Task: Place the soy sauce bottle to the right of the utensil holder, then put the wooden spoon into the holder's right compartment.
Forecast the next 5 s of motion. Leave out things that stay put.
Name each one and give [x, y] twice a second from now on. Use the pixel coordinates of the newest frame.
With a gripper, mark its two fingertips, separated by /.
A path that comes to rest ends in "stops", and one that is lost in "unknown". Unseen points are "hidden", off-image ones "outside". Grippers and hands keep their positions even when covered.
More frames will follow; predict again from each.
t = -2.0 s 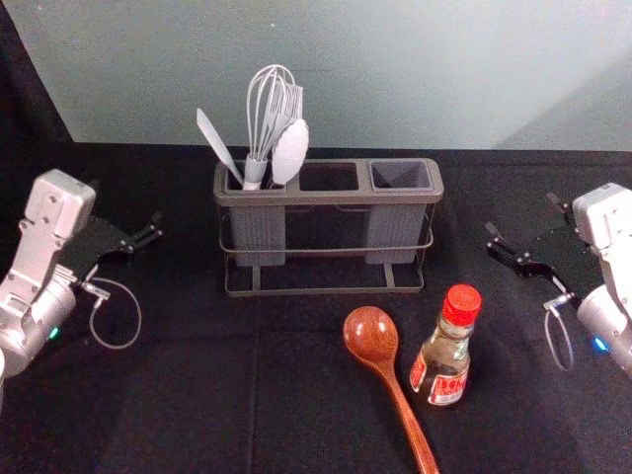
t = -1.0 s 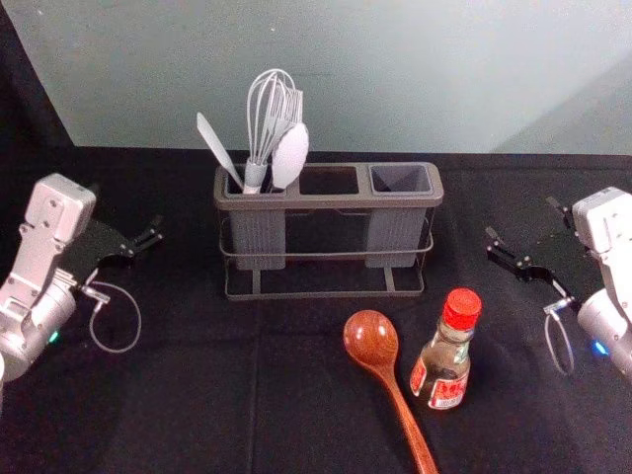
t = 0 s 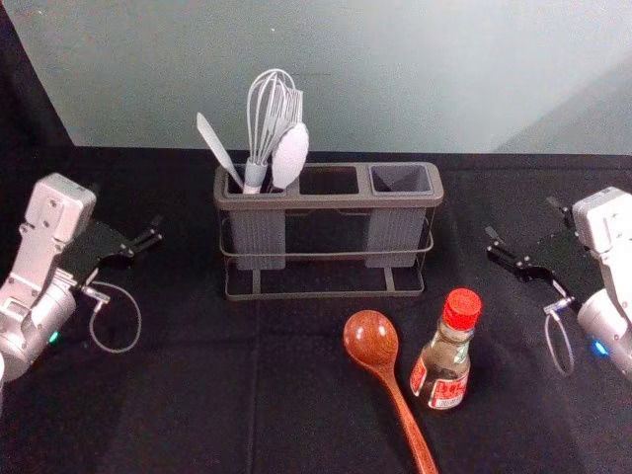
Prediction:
soy sauce bottle with red cap: [445, 354] [445, 354] [445, 354] [445, 354] [445, 354] [445, 354] [445, 354] [445, 354] [446, 353] [448, 347] [474, 308]
robot's right gripper: [494, 242]/[551, 212] [494, 242]/[551, 212] [498, 249]/[556, 217] [514, 289]/[570, 249] [524, 338]/[579, 292] [477, 362]/[526, 309] [430, 341]/[479, 291] [420, 337]/[470, 289] [429, 325]/[462, 294] [442, 314]/[462, 295] [479, 273]/[499, 256]

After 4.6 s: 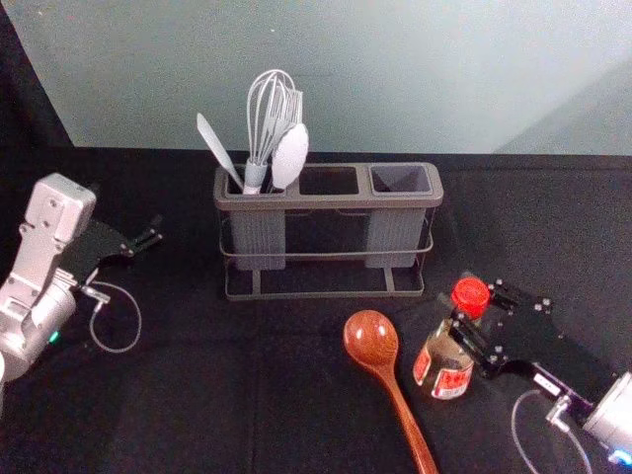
soy sauce bottle with red cap: [450, 343] [480, 299] [500, 260] [483, 241] [471, 226] [465, 226] [461, 231] stops
robot's right gripper: [444, 311]/[464, 292] [491, 261]/[512, 244] [500, 222]/[521, 209] [483, 200]/[502, 189] [471, 191]/[490, 180] [469, 189]/[487, 180] [465, 186]/[504, 168] [464, 199]/[515, 171] [425, 265]/[477, 227] [369, 323]/[422, 283] [364, 327]/[416, 287]

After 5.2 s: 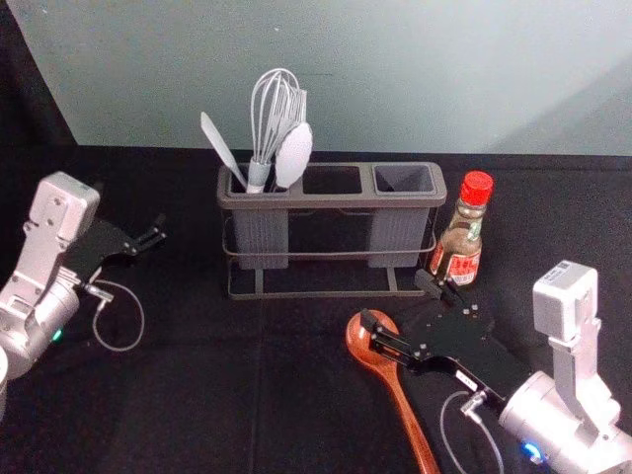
wooden spoon: [390, 381] [390, 381] [390, 381] [390, 381] [390, 381] [390, 381] [390, 381] [391, 379] [392, 378] [406, 363] [438, 327]
robot's right gripper: [365, 326]/[417, 287] [364, 330]/[416, 290] [361, 354]/[416, 312] [348, 366]/[404, 332] [343, 362]/[399, 332] [344, 356]/[400, 329] [341, 356]/[396, 330] [340, 358]/[395, 332] [345, 356]/[393, 334] [349, 346]/[396, 323] [378, 300]/[428, 268]

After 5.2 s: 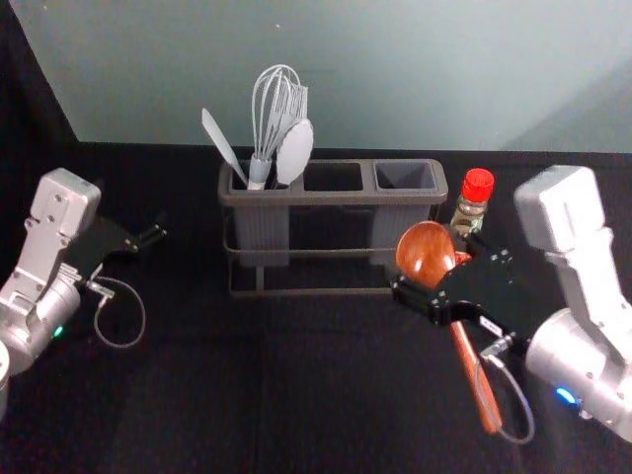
wooden spoon: [450, 312] [462, 298] [462, 301] [443, 252] [424, 203] [406, 124] [397, 71] [391, 71] [387, 102] [385, 129] [388, 149]
robot's right gripper: [390, 283]/[440, 248] [408, 266]/[459, 227] [408, 266]/[459, 227] [408, 266]/[458, 227] [379, 192]/[430, 150] [353, 94]/[404, 50] [349, 44]/[401, 1] [343, 41]/outside [340, 72]/[389, 32] [346, 96]/[394, 59] [352, 115]/[399, 80]

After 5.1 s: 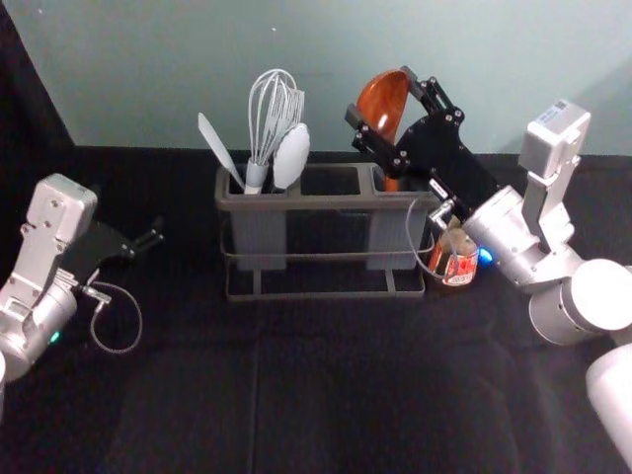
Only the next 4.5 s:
wooden spoon: [389, 153] [396, 158] [391, 179] [389, 190] stops
robot's right gripper: [353, 119]/[401, 84] [363, 124]/[412, 90] [366, 123]/[425, 84] [381, 96]/[444, 55] [457, 71]/[525, 35] [517, 124]/[585, 99] [519, 190]/[582, 166] [523, 202]/[587, 181] stops

